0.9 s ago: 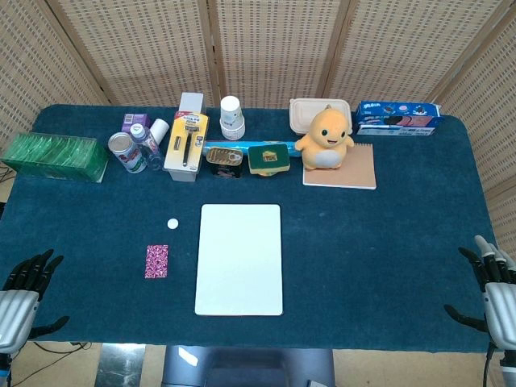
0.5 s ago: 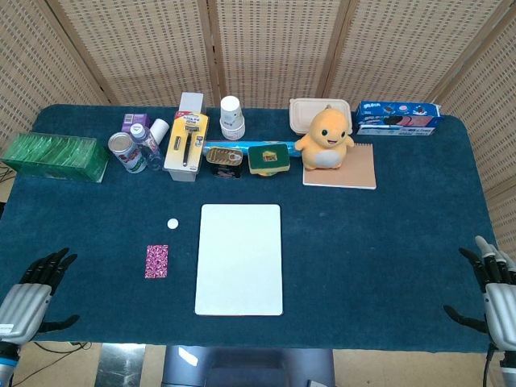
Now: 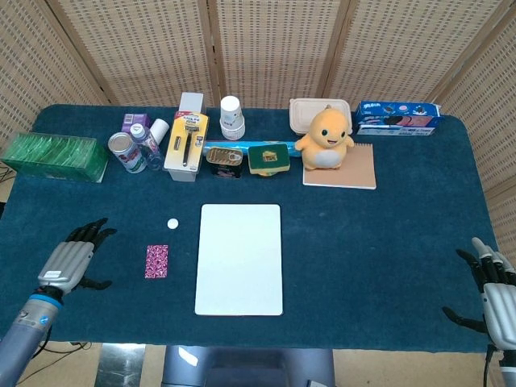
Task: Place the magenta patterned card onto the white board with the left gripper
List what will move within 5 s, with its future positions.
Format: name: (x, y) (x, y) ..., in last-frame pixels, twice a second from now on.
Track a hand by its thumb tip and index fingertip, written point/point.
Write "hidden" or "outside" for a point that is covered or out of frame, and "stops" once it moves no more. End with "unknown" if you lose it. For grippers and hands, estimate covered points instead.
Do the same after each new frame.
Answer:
magenta patterned card: (156, 261) (156, 261) (156, 261) (156, 261) (156, 261) (156, 261) (156, 262) (159, 259) (175, 252) (220, 246) (238, 248)
left robot hand: (110, 283)/(115, 231) (141, 281)/(150, 236) (146, 281)/(155, 237) (150, 281)/(159, 238) (152, 281)/(160, 239) (152, 280)/(159, 241) (151, 280)/(156, 243) (153, 277)/(159, 240) (169, 267)/(172, 234) (212, 260)/(218, 229) (231, 263)/(237, 230)
right robot hand: (443, 308)/(457, 251) (445, 307)/(461, 249) (446, 307)/(463, 248) (448, 306)/(465, 248) (449, 305)/(466, 247) (449, 305)/(466, 247) (449, 305)/(467, 247) (450, 305)/(467, 247) (449, 305)/(466, 247) (449, 303)/(467, 245) (452, 302)/(471, 244)

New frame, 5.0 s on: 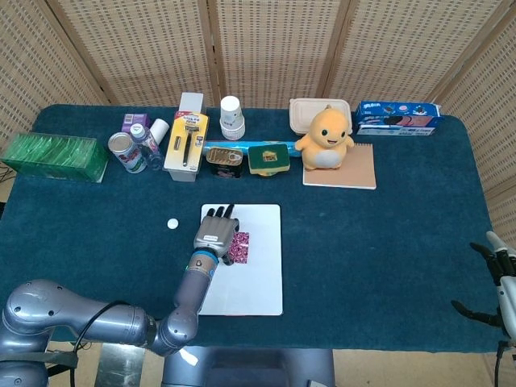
small white round magnet: (173, 223) (173, 223) hidden hidden (173, 223) (173, 223) (173, 223) (176, 224) (215, 239) (230, 242) (236, 244)
left robot hand: (231, 263)/(237, 230) (227, 260)/(235, 207) (188, 248)/(193, 196) (177, 243)/(180, 205) (171, 238)/(173, 213) (173, 233)/(175, 216) (171, 232)/(173, 217) (173, 232)/(176, 217) (214, 248)/(218, 232) (228, 249)/(232, 234) (233, 252)/(239, 231)

